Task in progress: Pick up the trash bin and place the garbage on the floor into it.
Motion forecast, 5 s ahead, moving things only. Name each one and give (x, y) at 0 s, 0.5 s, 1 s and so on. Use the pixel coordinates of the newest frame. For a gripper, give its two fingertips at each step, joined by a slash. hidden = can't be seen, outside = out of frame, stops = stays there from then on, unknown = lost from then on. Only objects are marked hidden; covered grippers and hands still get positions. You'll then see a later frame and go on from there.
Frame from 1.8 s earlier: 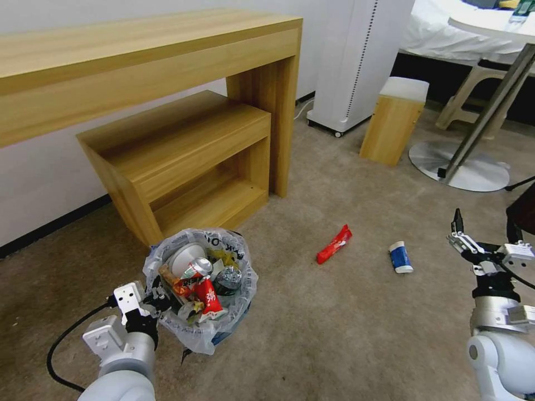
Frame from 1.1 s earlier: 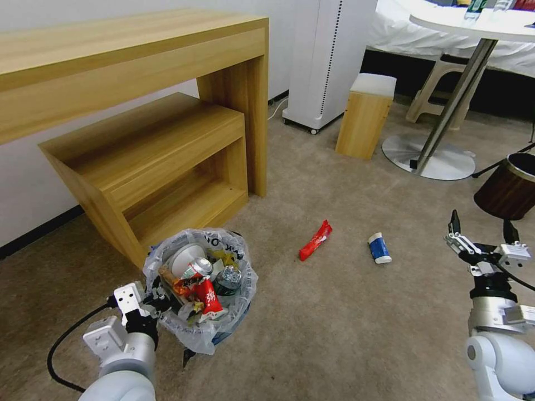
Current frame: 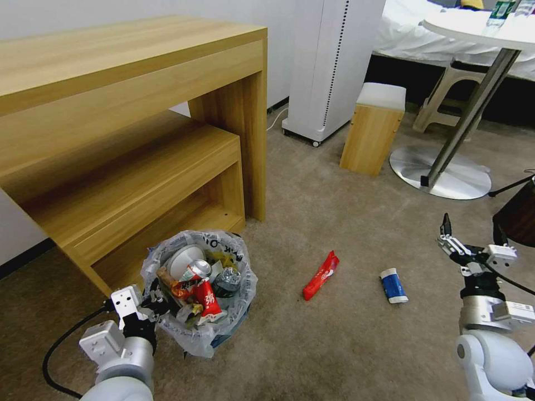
trash bin with plastic liner: (200, 293) (198, 293) (201, 293) (202, 294) (215, 313) (224, 322) (224, 320) (222, 319) (223, 318) (225, 322) (229, 325)
blue and white paper cup: (393, 286) (392, 283) (393, 285) (405, 312) (405, 311) (405, 310) (405, 310) (406, 310) (405, 303) (365, 268) (252, 244)
red snack wrapper: (321, 276) (320, 273) (321, 275) (327, 301) stops
robot's left gripper: (157, 281)/(157, 281) (155, 281)/(155, 281) (157, 281)/(157, 281) (157, 282)/(157, 282) (171, 300)/(171, 300) (181, 300)/(181, 300) (179, 302)/(179, 302) (179, 300)/(179, 300) (178, 301)/(178, 301) (184, 304)/(184, 304) (188, 308)/(188, 308)
robot's right gripper: (497, 223)/(447, 215) (492, 230)/(445, 220) (494, 230)/(445, 221) (492, 232)/(445, 223) (479, 244)/(434, 235) (450, 262)/(408, 262) (425, 306)/(393, 309) (427, 305)/(401, 308) (414, 302)/(406, 303) (370, 250)/(370, 250) (250, 242)/(250, 242)

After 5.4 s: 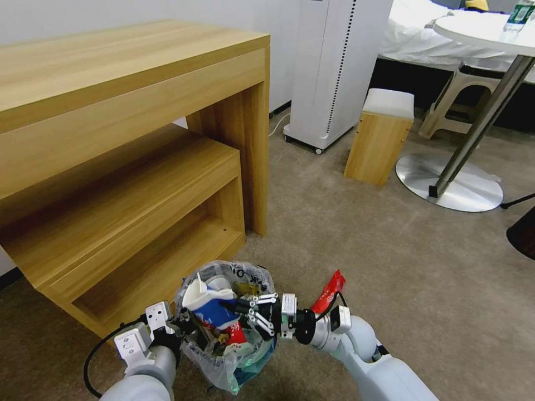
blue and white paper cup: (211, 302) (209, 305) (208, 315) (209, 321) (209, 321) (208, 321) (207, 321) (208, 319) (210, 320) stops
red snack wrapper: (326, 298) (326, 298) (326, 298) (326, 298) (326, 298) (326, 298) (326, 298) (327, 298) (312, 255) (265, 260) (234, 283)
robot's right gripper: (223, 305)/(223, 305) (230, 297)/(225, 313) (277, 250)/(258, 282) (345, 262)/(318, 271) (344, 306)/(318, 293) (345, 307)/(320, 294) (338, 302)/(325, 297) (333, 297)/(332, 297) (318, 252)/(318, 252) (257, 234)/(257, 234) (237, 283)/(237, 283)

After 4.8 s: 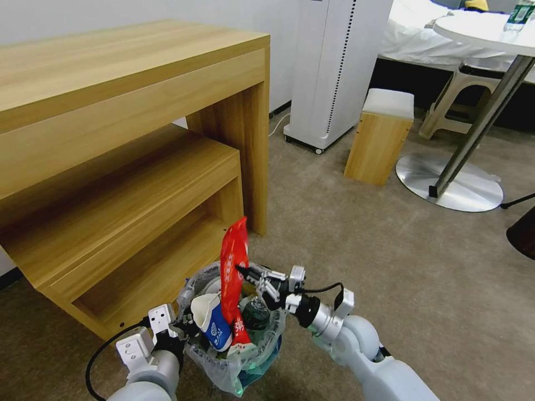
trash bin with plastic liner: (231, 327) (229, 330) (228, 329) (237, 329) (250, 327) (254, 327) stops
blue and white paper cup: (212, 322) (211, 327) (210, 324) (216, 323) (228, 320) stops
red snack wrapper: (233, 271) (235, 302) (231, 311) (236, 310) (246, 306) (250, 305) stops
robot's left gripper: (190, 309)/(190, 309) (189, 312)/(190, 312) (189, 311)/(189, 311) (196, 317)/(196, 316) (214, 312)/(214, 312) (216, 311)/(218, 310) (193, 299)/(213, 291) (163, 259)/(207, 265) (139, 258)/(188, 260) (140, 268)/(187, 268) (140, 268)/(187, 268)
robot's right gripper: (238, 268)/(238, 268) (239, 300)/(239, 300) (252, 294)/(244, 313) (312, 208)/(289, 229) (330, 207)/(305, 230) (324, 215)/(300, 239) (338, 210)/(308, 229) (438, 218)/(390, 224) (468, 240)/(416, 241) (462, 241)/(411, 242) (462, 240)/(411, 241)

